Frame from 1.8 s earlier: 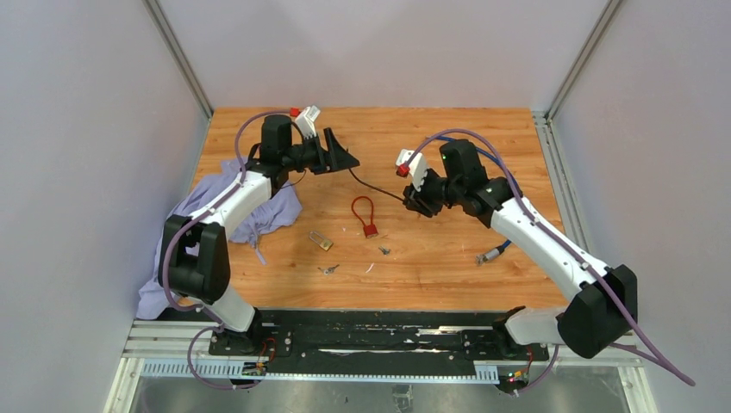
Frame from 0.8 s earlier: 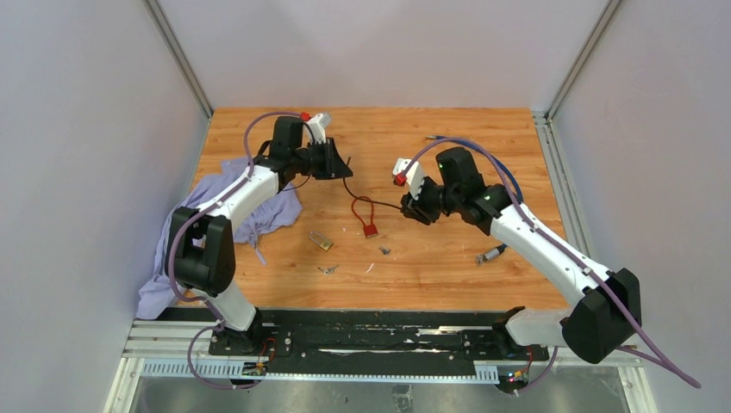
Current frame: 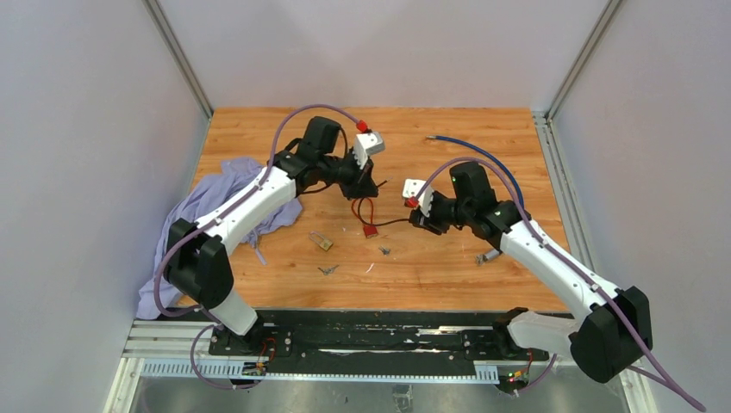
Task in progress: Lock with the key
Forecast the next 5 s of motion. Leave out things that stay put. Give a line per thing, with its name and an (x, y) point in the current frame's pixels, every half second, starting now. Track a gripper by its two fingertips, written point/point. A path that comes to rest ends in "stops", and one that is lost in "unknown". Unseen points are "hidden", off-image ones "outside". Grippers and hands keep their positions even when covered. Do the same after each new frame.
black cable lock: (383, 213) (385, 227) (386, 227) (386, 211) (383, 177) (383, 161) (378, 168) (376, 169) (378, 160) stops
small metal keys: hidden hidden hidden hidden hidden hidden (378, 219) (380, 221) (388, 206) hidden hidden
robot's left gripper: (378, 193)/(378, 193) (382, 217)/(382, 218) (383, 221)/(383, 222) (387, 197)/(387, 198) (382, 150)/(383, 150) (388, 129)/(388, 129) (387, 127)/(387, 127) (381, 123)/(382, 123) stops
robot's right gripper: (414, 222)/(416, 211) (415, 224)/(417, 213) (412, 227)/(413, 215) (411, 225)/(413, 214) (405, 211)/(408, 201) (398, 198)/(401, 188) (394, 205)/(401, 187) (391, 208)/(400, 190) (389, 204)/(399, 186) (384, 204)/(394, 185) (383, 207)/(392, 188)

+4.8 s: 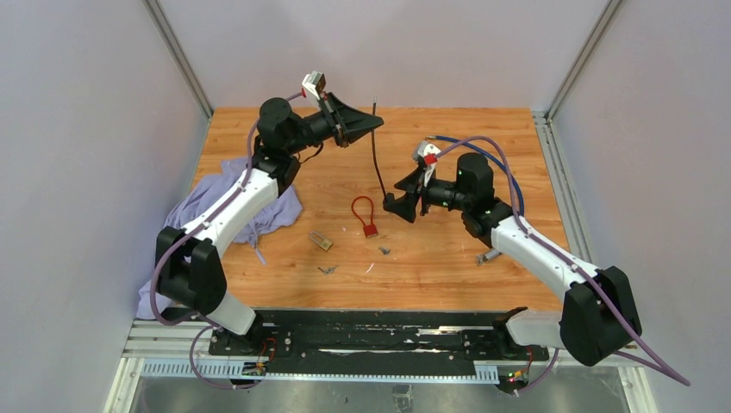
black cable lock: (379, 162) (379, 163) (378, 167) (377, 167) (376, 171) (374, 184) (376, 193) (381, 192) (382, 197) (381, 201) (382, 203)
robot's left gripper: (381, 119)/(381, 118) (380, 117)/(380, 116) (379, 120)/(379, 119) (378, 120)/(378, 119) (372, 124)/(371, 123) (372, 140)/(373, 139) (345, 137)/(356, 141) (311, 137)/(327, 157) (349, 147)/(350, 180) (364, 151)/(361, 176) (368, 158)/(366, 172)
robot's right gripper: (384, 205)/(393, 186) (380, 211)/(388, 191) (378, 211)/(385, 194) (376, 212)/(381, 198) (379, 214)/(383, 203) (392, 224)/(394, 211) (399, 231)/(399, 219) (398, 236)/(397, 225) (394, 244)/(392, 234) (393, 247)/(391, 237) (392, 249)/(389, 240)

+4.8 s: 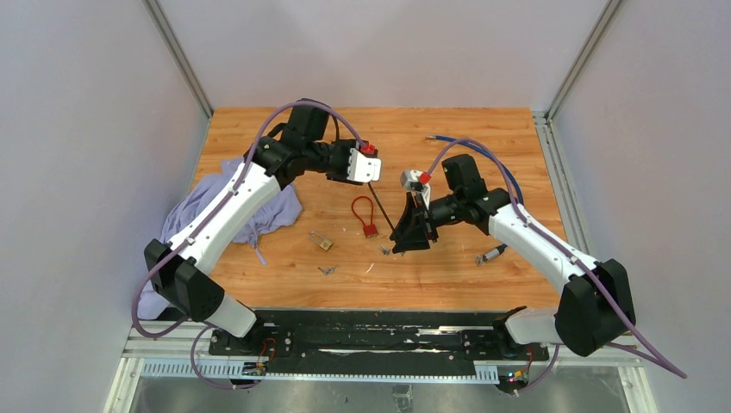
black cable lock: (380, 203) (385, 203) (392, 210) (396, 215) stops
robot's left gripper: (368, 156)/(365, 173) (370, 166)/(370, 167) (397, 191)/(396, 192) (407, 209)/(407, 210) (407, 204)/(407, 205) (405, 201)/(405, 201) (407, 203)/(407, 203) stops
robot's right gripper: (392, 249)/(390, 239) (392, 248)/(390, 239) (395, 244)/(392, 232) (395, 240)/(394, 228) (396, 231)/(395, 220) (396, 232)/(395, 220) (396, 232)/(395, 220) (396, 231)/(396, 220) (397, 231)/(396, 219) stops

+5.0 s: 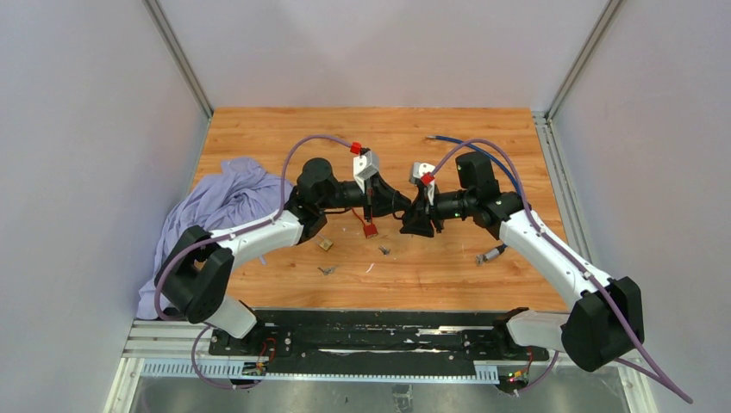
black cable lock: (400, 211) (401, 204) (400, 191) (398, 179) (395, 174) (391, 174) (390, 173) (389, 171) stops
robot's left gripper: (410, 205)/(411, 206) (409, 201)/(410, 209) (393, 187)/(399, 204) (391, 189)/(397, 199) (394, 178)/(399, 183) (395, 183)/(401, 186) (400, 187)/(401, 188) (398, 185)/(399, 185) stops
robot's right gripper: (400, 228)/(402, 217) (401, 226)/(404, 215) (402, 220)/(405, 210) (404, 198)/(410, 189) (399, 200)/(405, 191) (395, 200)/(402, 191) (395, 200)/(402, 192) (395, 200)/(403, 189) (401, 202)/(409, 188) (405, 201)/(408, 191) (407, 196)/(408, 193)

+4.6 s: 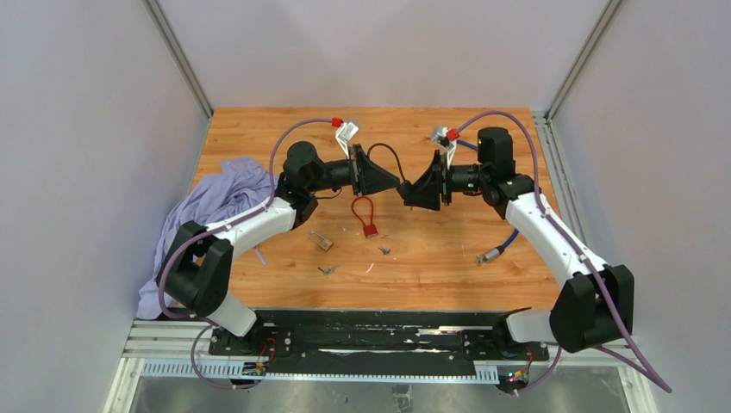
black cable lock: (388, 167) (388, 167) (387, 167) (386, 167) (385, 166) (384, 163) (383, 160) (382, 159) (382, 159) stops
small metal keys: (411, 206) (411, 204) (411, 202) (409, 201) (408, 200) (407, 197) (406, 193) (405, 191) stops
robot's right gripper: (405, 201)/(407, 192) (407, 195)/(408, 192) (406, 194)/(407, 191) (406, 195)/(406, 192) (407, 195)/(412, 186) (413, 194)/(417, 184) (408, 188)/(412, 180) (406, 186)/(408, 183) (405, 184)/(406, 182) stops

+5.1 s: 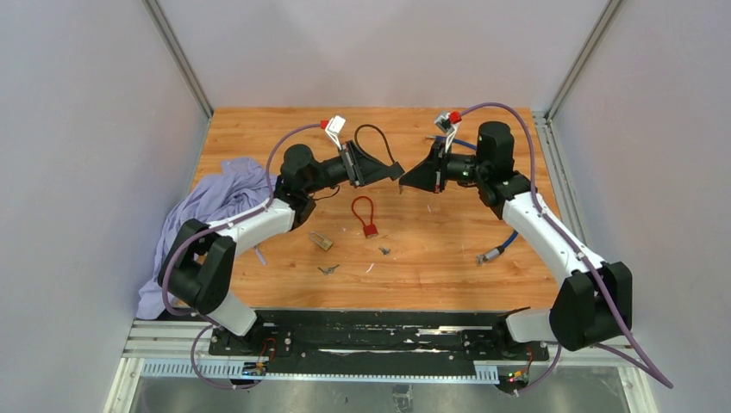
robot's right gripper: (399, 180)/(399, 179) (402, 183)/(406, 179) (402, 185)/(405, 182) (400, 183)/(401, 182) (398, 184)/(400, 181) (398, 190)/(403, 183) (400, 183)/(401, 179) (402, 181)/(403, 179) (402, 184)/(403, 183) (401, 191)/(402, 190) (408, 186)/(416, 179)

